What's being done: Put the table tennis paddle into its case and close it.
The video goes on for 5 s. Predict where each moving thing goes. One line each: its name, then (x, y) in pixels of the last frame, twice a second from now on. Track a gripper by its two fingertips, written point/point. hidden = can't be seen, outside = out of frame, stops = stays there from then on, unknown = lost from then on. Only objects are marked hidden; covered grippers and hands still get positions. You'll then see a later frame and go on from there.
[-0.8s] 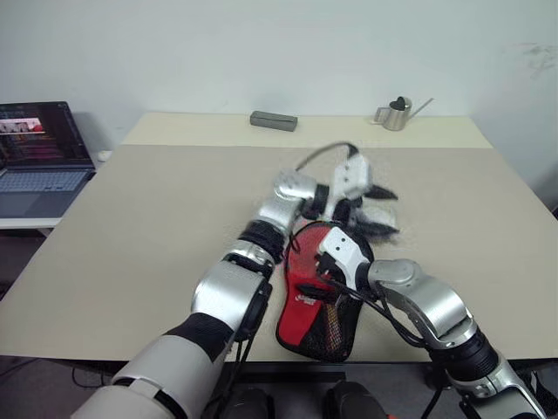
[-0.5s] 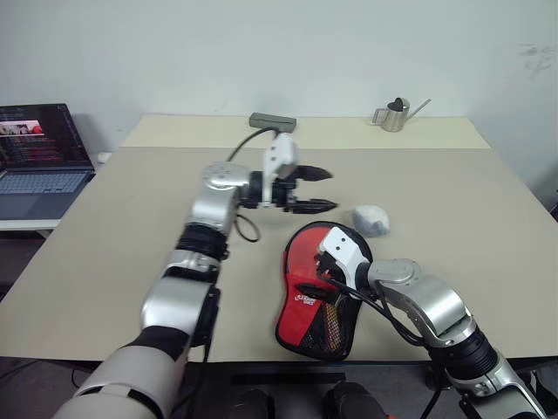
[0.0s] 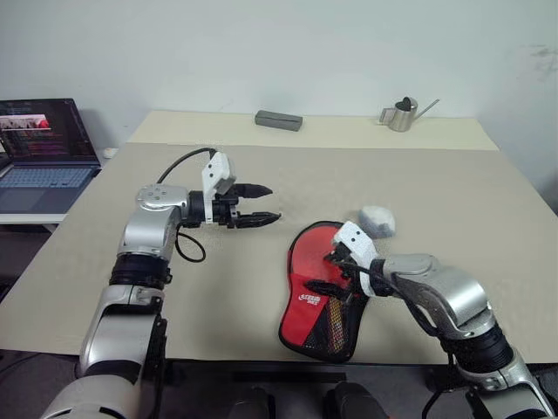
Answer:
blue-grey plush zipper charm: (378, 222) (378, 222) (378, 222) (378, 222) (378, 222) (378, 222) (379, 222) (383, 225) (393, 234) (404, 244) (415, 270)
left gripper: (273, 191)/(282, 216) (290, 206)/(293, 233) (311, 217)/(312, 249) (335, 238)/(336, 273) (343, 242)/(346, 276) (342, 237)/(348, 270) (342, 237)/(349, 270) (342, 237)/(350, 271) (343, 237)/(353, 271) (344, 237)/(356, 271) (345, 241)/(356, 275)
right gripper: (324, 258)/(303, 284) (364, 246)/(346, 275) (397, 246)/(381, 277) (412, 242)/(392, 271) (417, 213)/(393, 238) (391, 199)/(368, 219) (376, 205)/(356, 225) (382, 214)/(366, 230) (393, 224)/(381, 236) (405, 234)/(397, 243) (417, 261)/(408, 271)

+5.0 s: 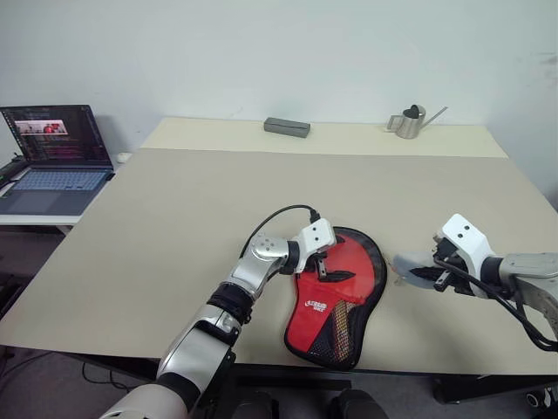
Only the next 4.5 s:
blue-grey plush zipper charm: (415, 270) (418, 298) (423, 329) (397, 362) (387, 392) (376, 399) (363, 400) (350, 401) stops
red and black paddle case: (335, 296) (337, 299) (339, 302) (341, 304) (343, 306) (344, 306) (344, 306) (344, 306) (341, 302) (341, 301)
left gripper: (345, 241)/(356, 275) (351, 244)/(359, 278) (354, 246)/(362, 281) (357, 248)/(364, 283) (360, 250)/(368, 286) (361, 251)/(371, 287) (362, 252)/(374, 287) (364, 252)/(377, 287) (297, 239)/(309, 271) (262, 235)/(275, 267)
right gripper: (417, 261)/(408, 271) (417, 290)/(409, 299) (420, 317)/(412, 334) (393, 351)/(384, 372) (384, 383)/(376, 406) (380, 375)/(375, 403) (375, 357)/(373, 392) (370, 339)/(371, 381) (409, 254)/(402, 279) (424, 223)/(414, 241)

